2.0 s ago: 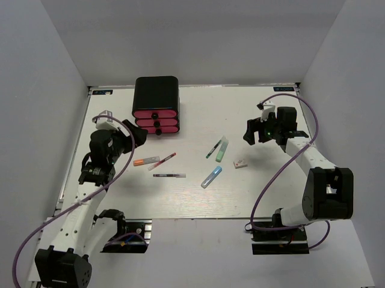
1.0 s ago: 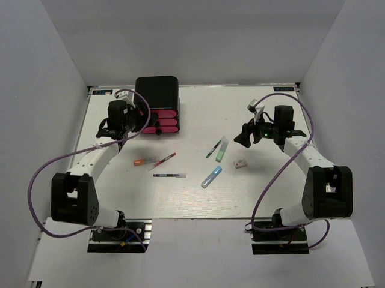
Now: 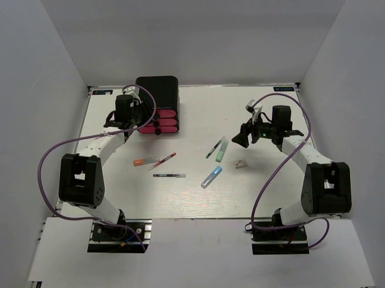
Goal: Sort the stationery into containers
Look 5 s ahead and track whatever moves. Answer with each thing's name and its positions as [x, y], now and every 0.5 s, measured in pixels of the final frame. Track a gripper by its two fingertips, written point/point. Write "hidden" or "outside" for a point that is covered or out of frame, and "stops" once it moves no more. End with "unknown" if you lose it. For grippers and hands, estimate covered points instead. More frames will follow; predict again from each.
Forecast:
blue highlighter: [211, 177] [211, 177] [211, 177] [211, 177] [206, 171] [181, 134] [162, 111] [156, 111] hidden hidden hidden
robot's left gripper: [152, 117]/[158, 115] [152, 124]/[157, 122] [147, 132]/[161, 127] [137, 145]/[153, 141] [134, 161]/[148, 152] [136, 167]/[146, 153] [135, 169]/[144, 154] [135, 171]/[142, 155] [137, 168]/[143, 153] [140, 165]/[145, 153] [143, 160]/[145, 156]
robot's right gripper: [232, 139]/[240, 130] [229, 145]/[235, 133] [220, 165]/[215, 150] [215, 180]/[208, 169] [211, 181]/[208, 177] [183, 133]/[183, 128] [157, 112]/[158, 108] [152, 113]/[154, 106] [159, 119]/[162, 109] [193, 116]/[198, 108] [205, 123]/[212, 115]

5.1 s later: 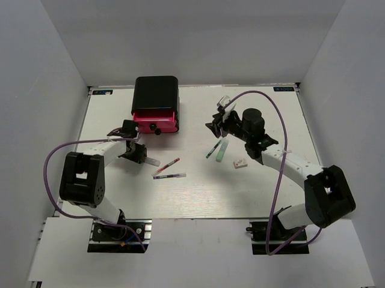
orange highlighter: [147, 160] [149, 137] [151, 112] [153, 114] [154, 116] stops
green highlighter: [222, 151] [222, 151] [222, 151] [222, 151] [222, 151] [222, 151] [222, 150] [222, 150] [219, 147] [207, 131] [172, 112]
robot's left gripper: [143, 160]/[145, 156] [144, 132]/[145, 128] [145, 112]/[146, 108] [147, 114]/[148, 108] [146, 113]/[147, 105] [132, 129]/[140, 117] [130, 150]/[140, 139] [131, 154]/[141, 142] [132, 154]/[142, 142] [137, 158]/[147, 147] [141, 154]/[150, 142]
robot's right gripper: [206, 124]/[213, 116] [210, 140]/[218, 129] [217, 142]/[217, 142] [215, 151]/[222, 142] [217, 154]/[224, 146] [219, 157]/[217, 150] [225, 157]/[219, 150] [224, 156]/[218, 150] [222, 154]/[220, 152] [205, 137]/[203, 133] [164, 112]/[163, 107]

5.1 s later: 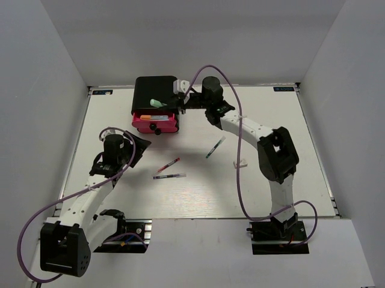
robot's left gripper: [141, 154]/[150, 142] [144, 152]/[151, 140] [148, 137]/[154, 130] [151, 131]/[156, 124] [152, 126]/[157, 121] [153, 129]/[158, 124] [153, 133]/[159, 126] [152, 130]/[157, 124] [152, 126]/[155, 121] [152, 124]/[155, 120] [152, 127]/[157, 121]
robot's right gripper: [159, 107]/[159, 102] [155, 109]/[155, 104] [160, 116]/[160, 103] [186, 117]/[189, 102] [201, 131]/[208, 114] [211, 139]/[213, 133] [212, 141]/[215, 134] [213, 143]/[216, 137] [214, 145]/[216, 138] [214, 147]/[217, 139] [214, 148]/[217, 140]

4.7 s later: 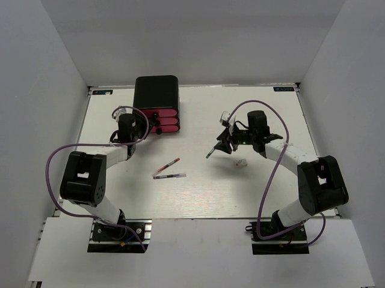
green pen: [215, 147] [215, 147] [215, 147] [215, 147] [215, 147] [215, 147] [202, 137] [180, 122] [171, 121] [163, 122] [159, 122]
robot's left gripper: [151, 126]/[156, 120] [153, 127]/[158, 121] [155, 125]/[158, 121] [154, 136]/[158, 131] [148, 142]/[156, 134] [141, 153]/[150, 145] [147, 152]/[157, 151] [155, 152]/[163, 148] [154, 154]/[161, 150] [155, 147]/[163, 148] [169, 157]/[174, 160]
robot's right gripper: [214, 147]/[217, 139] [214, 148]/[217, 140] [214, 148]/[217, 140] [214, 151]/[218, 138] [216, 150]/[215, 144] [217, 150]/[213, 142] [216, 152]/[216, 151] [184, 124]/[184, 123] [156, 119]/[156, 118] [158, 125]/[159, 119] [197, 122]/[198, 118]

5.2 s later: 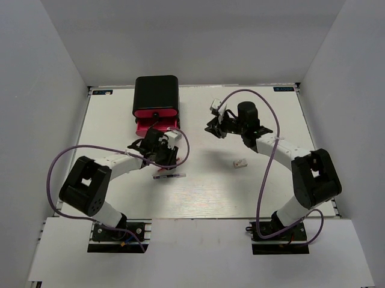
red pen: [166, 167] hidden hidden hidden [162, 155] [161, 138] [158, 125] [155, 124] [154, 125] stops
robot's left gripper: [171, 162]/[176, 165] [167, 158]/[174, 162] [152, 155]/[162, 159] [150, 158]/[155, 159] [162, 158]/[162, 158] [168, 140]/[168, 140] [155, 121]/[155, 122] [151, 119]/[152, 119] [151, 121]/[152, 122] [150, 121]/[153, 126] [147, 116]/[153, 124]
robot's right gripper: [205, 129]/[207, 124] [211, 130]/[214, 126] [212, 136]/[215, 130] [214, 139]/[217, 133] [214, 143]/[217, 135] [213, 144]/[217, 136] [214, 147]/[217, 138] [214, 148]/[217, 139] [214, 148]/[217, 139] [214, 148]/[217, 139] [212, 155]/[216, 137]

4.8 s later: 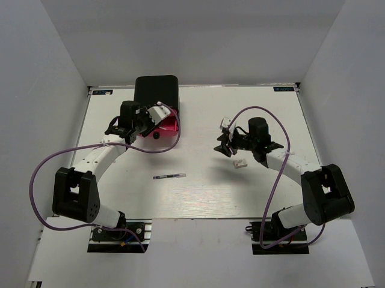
purple pen: [170, 176] [170, 176] [170, 176] [170, 176] [171, 170] [166, 143] [156, 125] [153, 124] [156, 126] stops
robot's left gripper: [148, 119]/[153, 125] [137, 109]/[153, 118] [128, 151]/[145, 146] [124, 159]/[141, 150] [124, 162]/[139, 153] [127, 164]/[141, 154] [127, 162]/[142, 152] [128, 162]/[143, 153] [131, 159]/[144, 150] [147, 153]/[147, 153] [152, 142]/[152, 142]
robot's right gripper: [214, 148]/[217, 139] [207, 157]/[204, 140] [181, 181]/[177, 175] [173, 180]/[171, 171] [172, 173]/[172, 173] [167, 136]/[167, 136] [155, 122]/[155, 122] [154, 122]/[154, 120] [159, 126]/[159, 126] [184, 121]/[184, 121] [202, 131]/[202, 131]

